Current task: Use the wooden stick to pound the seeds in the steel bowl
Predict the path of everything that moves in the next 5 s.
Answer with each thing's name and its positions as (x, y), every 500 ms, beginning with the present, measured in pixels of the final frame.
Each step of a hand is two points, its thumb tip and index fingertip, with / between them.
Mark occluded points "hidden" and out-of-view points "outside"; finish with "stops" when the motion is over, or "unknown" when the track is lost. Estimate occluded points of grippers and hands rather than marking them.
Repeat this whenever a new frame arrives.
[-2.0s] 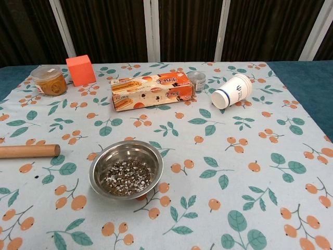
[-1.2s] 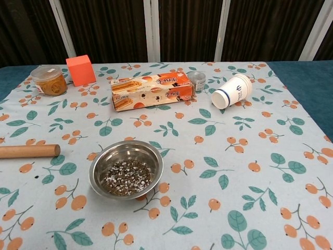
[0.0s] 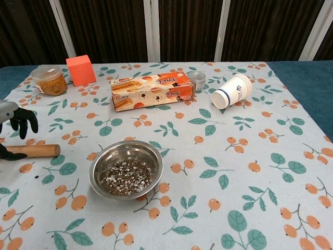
wooden stick: (29, 151) (29, 151) (28, 153) (27, 153) (29, 126) (38, 82) (73, 69) (107, 72) (129, 82) (144, 88) (152, 102)
left robot hand: (27, 155)/(36, 131) (43, 159)/(50, 139) (48, 160)/(52, 145) (55, 151)/(53, 136) (59, 119)/(55, 101) (75, 56)/(65, 35) (112, 11)/(99, 2) (136, 30)/(123, 11) (156, 47)/(144, 28) (169, 52)/(159, 36) (180, 71)/(170, 54)

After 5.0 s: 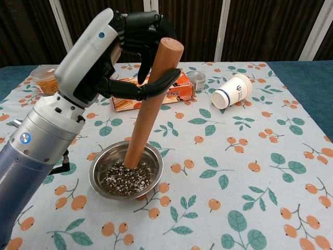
wooden stick: (152, 102) (148, 119) (141, 128) (148, 120) (146, 114) (141, 121) (140, 123) (142, 121) (142, 106) (142, 108) (137, 124)
left robot hand: (180, 71)/(170, 54) (173, 91)/(164, 74) (168, 103)/(160, 86) (172, 92)/(164, 75) (167, 83)/(158, 68) (162, 90)/(154, 76) (161, 92)/(153, 77) (163, 90)/(154, 75) (161, 73)/(154, 59) (161, 76)/(153, 61) (157, 94)/(148, 79)

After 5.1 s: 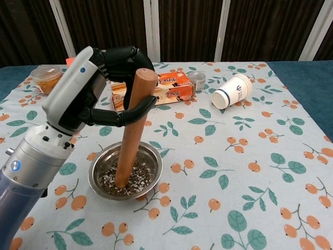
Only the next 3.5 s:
wooden stick: (135, 127) (135, 116) (139, 85) (107, 59) (65, 84) (45, 115) (41, 125) (43, 130)
left robot hand: (156, 98)/(147, 83) (155, 86)/(147, 70) (159, 52)/(151, 35) (135, 34)/(124, 13) (103, 75)/(101, 55) (84, 113)/(87, 97) (76, 124)/(80, 109) (69, 124)/(81, 100)

